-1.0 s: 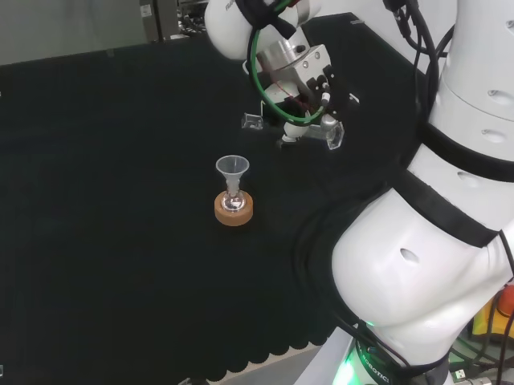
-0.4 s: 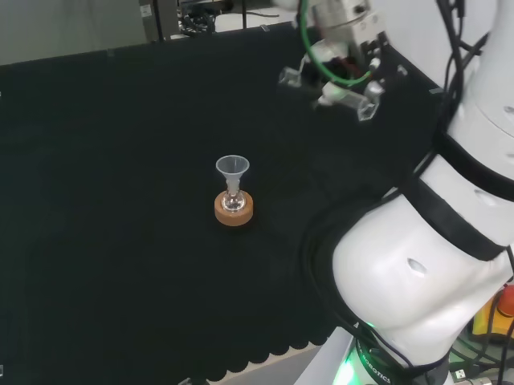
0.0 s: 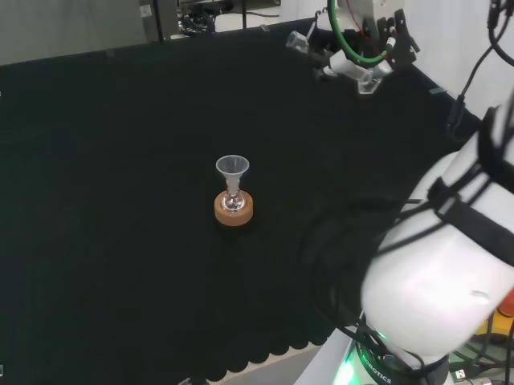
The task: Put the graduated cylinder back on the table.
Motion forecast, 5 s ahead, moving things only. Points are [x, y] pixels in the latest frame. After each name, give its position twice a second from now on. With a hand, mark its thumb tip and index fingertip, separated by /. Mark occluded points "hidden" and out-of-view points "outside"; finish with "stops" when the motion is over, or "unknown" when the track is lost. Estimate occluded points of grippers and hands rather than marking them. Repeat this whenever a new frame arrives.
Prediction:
clear glass graduated cylinder: [332, 62] [291, 78] [271, 101] [270, 96] [269, 97] [270, 100] [272, 104] stops
five-fingered robot hand: [318, 75]/[313, 55] [276, 87]/[272, 67] [258, 107]/[254, 88] [258, 99]/[256, 84] [257, 100]/[256, 85] [259, 102]/[259, 88] [261, 106]/[261, 92] [263, 108]/[261, 94] [263, 109]/[255, 92] [265, 104]/[257, 80] [272, 90]/[266, 58]

